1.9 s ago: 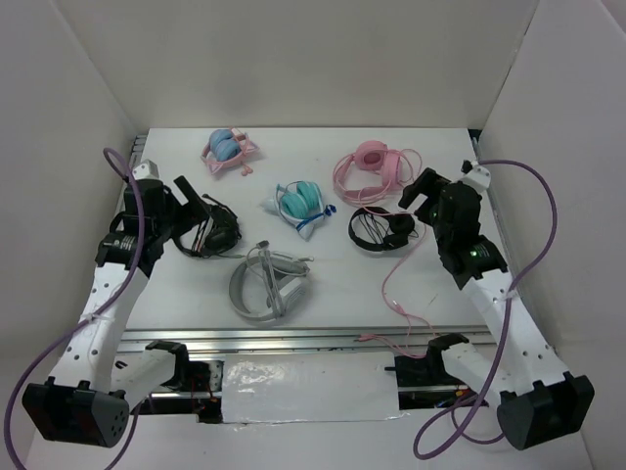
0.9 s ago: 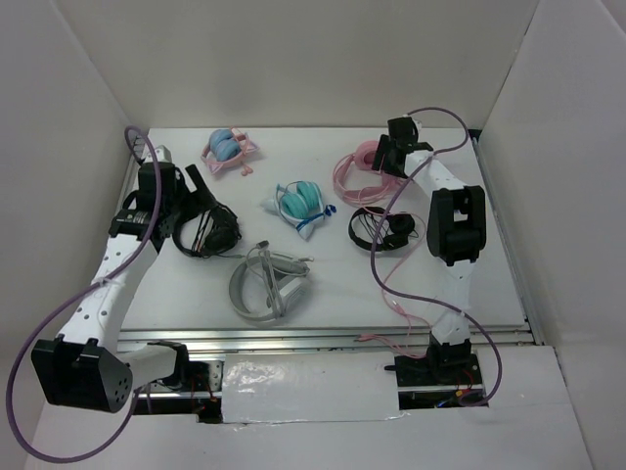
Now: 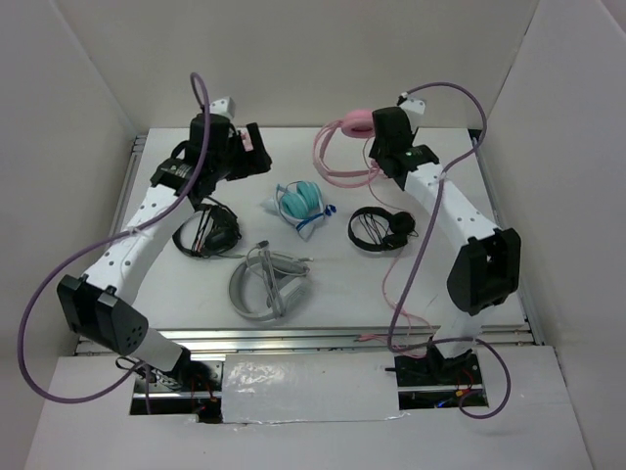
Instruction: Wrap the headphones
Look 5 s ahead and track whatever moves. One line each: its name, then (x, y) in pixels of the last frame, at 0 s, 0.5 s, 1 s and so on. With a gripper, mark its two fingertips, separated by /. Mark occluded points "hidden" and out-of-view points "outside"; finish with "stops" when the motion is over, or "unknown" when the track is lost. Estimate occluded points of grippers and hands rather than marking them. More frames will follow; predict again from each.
pink headphones: (352, 148) (330, 163) (326, 164) (320, 181) (312, 168) (308, 151) (310, 163) (315, 177) (301, 154) (300, 146) (299, 147)
small black headphones: (382, 229) (377, 232) (373, 234) (370, 234) (366, 234) (358, 233) stops
robot's left gripper: (236, 166)/(270, 159) (267, 171)/(300, 165) (270, 180)/(299, 173) (277, 186)/(279, 186) (264, 175)/(266, 174) (252, 148)/(253, 148) (258, 157)/(260, 157) (261, 168)/(263, 168) (240, 162)/(241, 161) stops
robot's right gripper: (383, 147)/(396, 151) (360, 167)/(373, 174) (351, 170)/(364, 179) (344, 190)/(357, 197) (323, 208)/(356, 206) (357, 200)/(393, 190) (359, 197)/(365, 195) (392, 208)/(394, 207) (356, 232)/(384, 215) (283, 237)/(307, 220) (303, 205)/(303, 205)

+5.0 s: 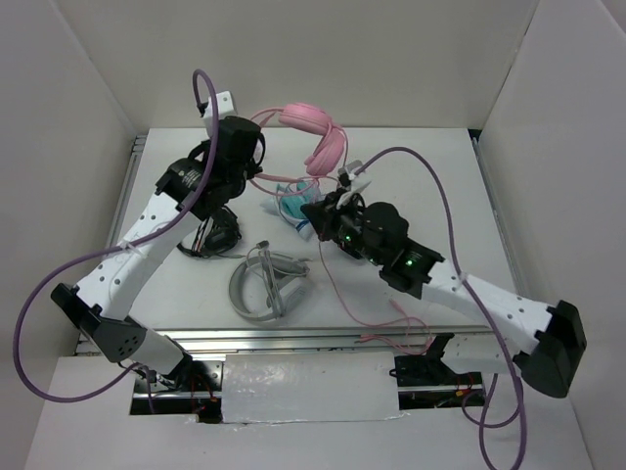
pink headphones: (299, 147) (295, 149) (284, 111) (216, 71) (138, 65) (202, 90) (252, 97) (261, 98) (293, 164) (324, 204) (331, 193)
robot's left gripper: (241, 157)/(243, 157) (236, 163)/(237, 163) (231, 142)/(232, 142) (159, 75)/(160, 74) (86, 94)/(87, 93) (163, 114)/(164, 114) (194, 85)/(195, 85) (212, 83)/(213, 83) (251, 128)/(252, 129) (293, 166)/(294, 167) (290, 167)/(291, 167)
robot's right gripper: (303, 204)/(303, 204) (438, 186)/(438, 186) (449, 231)/(449, 231) (455, 270)/(455, 270) (494, 278)/(494, 279) (429, 223)/(458, 242) (353, 228)/(383, 214) (346, 200)/(346, 200) (348, 179)/(348, 179) (369, 135)/(369, 135) (361, 130)/(361, 130)

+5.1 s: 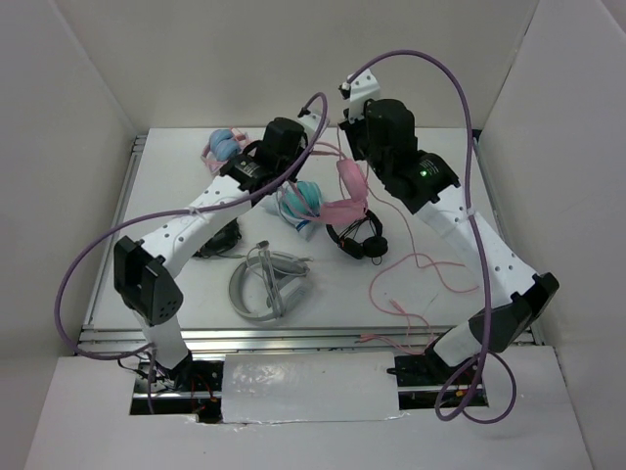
pink headphones: (331, 187) (308, 149) (308, 135) (309, 100) (295, 86) (284, 86) (277, 89) (291, 131) (328, 203) (342, 224) (340, 195)
grey headphones: (269, 284) (269, 284) (269, 284) (269, 284) (269, 284) (269, 284) (269, 284) (269, 284) (270, 284) (272, 284) (283, 285)
robot's left gripper: (290, 158)/(291, 159) (262, 141)/(263, 142) (258, 130)/(259, 130) (255, 95)/(256, 95) (236, 82)/(237, 82) (221, 90)/(222, 90) (216, 90)/(217, 90) (245, 114)/(246, 115) (308, 193)/(309, 194) (305, 204)/(306, 205) (291, 170)/(292, 171)
robot's right gripper: (355, 127)/(355, 127) (333, 152)/(333, 152) (309, 201)/(316, 196) (317, 216)/(346, 192) (329, 251)/(351, 224) (338, 270)/(360, 240) (346, 248)/(371, 232) (368, 179)/(368, 179) (392, 138)/(392, 138) (392, 131)/(392, 131) (359, 167)/(359, 167)

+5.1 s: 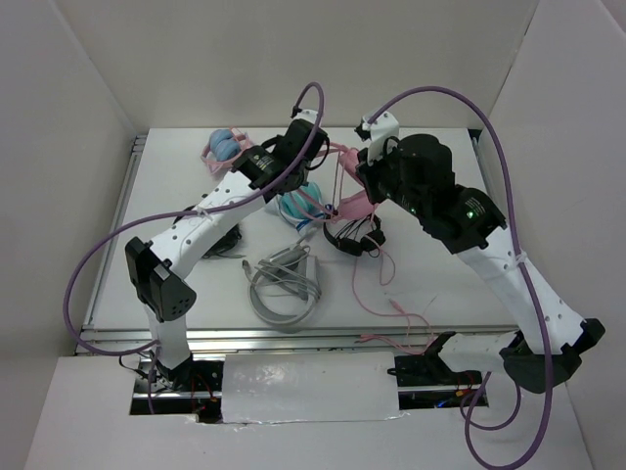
pink headphones: (339, 189) (320, 169) (317, 136) (318, 124) (309, 152) (326, 201) (346, 236) (360, 240) (335, 189) (312, 185) (317, 171)
robot's left gripper: (289, 168)/(290, 169) (271, 158)/(273, 158) (267, 134)/(268, 134) (262, 117)/(264, 117) (247, 121)/(248, 122) (280, 171)/(281, 172) (312, 200)/(312, 201) (323, 206)/(324, 207) (284, 163)/(285, 163) (261, 169)/(262, 170) (273, 154)/(274, 155)
robot's right gripper: (357, 170)/(357, 170) (323, 204)/(323, 204) (311, 215)/(324, 204) (322, 194)/(346, 182) (369, 223)/(369, 223) (426, 160)/(426, 160) (445, 129)/(445, 129) (400, 141)/(400, 141) (385, 165)/(385, 165) (412, 143)/(412, 143) (350, 158)/(350, 158)

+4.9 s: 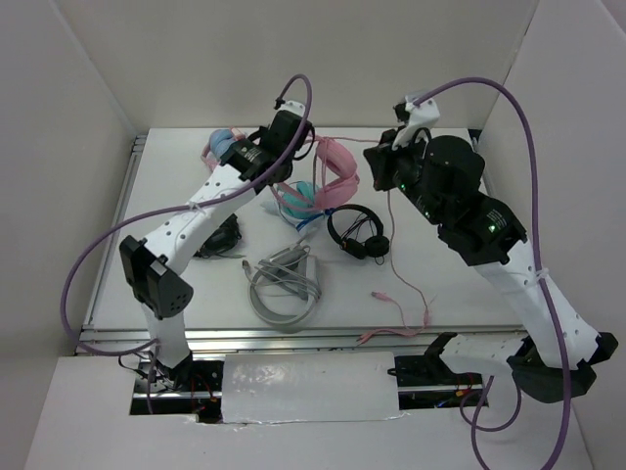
pink headphones: (319, 177) (310, 144) (310, 127) (322, 148) (339, 181) (355, 213) (362, 221) (343, 196) (340, 190) (330, 212) (337, 192)
robot's left gripper: (268, 159)/(269, 159) (261, 143)/(262, 143) (259, 119)/(260, 119) (266, 127)/(267, 127) (294, 162)/(295, 163) (313, 196)/(314, 197) (315, 189)/(316, 190) (293, 173)/(294, 174) (285, 170)/(286, 171) (278, 187)/(279, 188) (277, 169)/(279, 170)
robot's right gripper: (366, 148)/(366, 148) (331, 211)/(331, 211) (338, 212)/(341, 211) (348, 178)/(350, 177) (376, 138)/(377, 138) (403, 96)/(403, 96) (376, 119)/(376, 119) (356, 136)/(359, 135) (367, 146)/(368, 145) (371, 123)/(372, 122) (355, 153)/(355, 152)

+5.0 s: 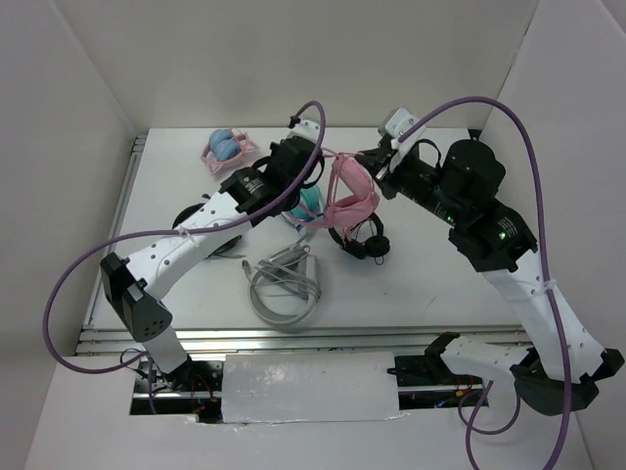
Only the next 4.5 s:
pink headphones: (337, 192) (321, 167) (304, 139) (295, 122) (296, 116) (299, 109) (296, 104) (294, 92) (318, 127) (366, 215)
robot's left gripper: (277, 169)/(279, 170) (267, 155)/(268, 155) (247, 138)/(248, 138) (233, 123)/(234, 123) (237, 107)/(239, 107) (243, 107)/(245, 107) (233, 105)/(235, 105) (231, 95)/(233, 95) (273, 127)/(274, 127) (334, 189)/(335, 190)
robot's right gripper: (354, 153)/(355, 152) (334, 177)/(335, 175) (300, 217)/(321, 194) (327, 238)/(356, 211) (307, 251)/(331, 224) (287, 211)/(301, 196) (307, 193)/(308, 192) (345, 200)/(346, 199) (360, 184)/(361, 184) (358, 187)/(360, 185)

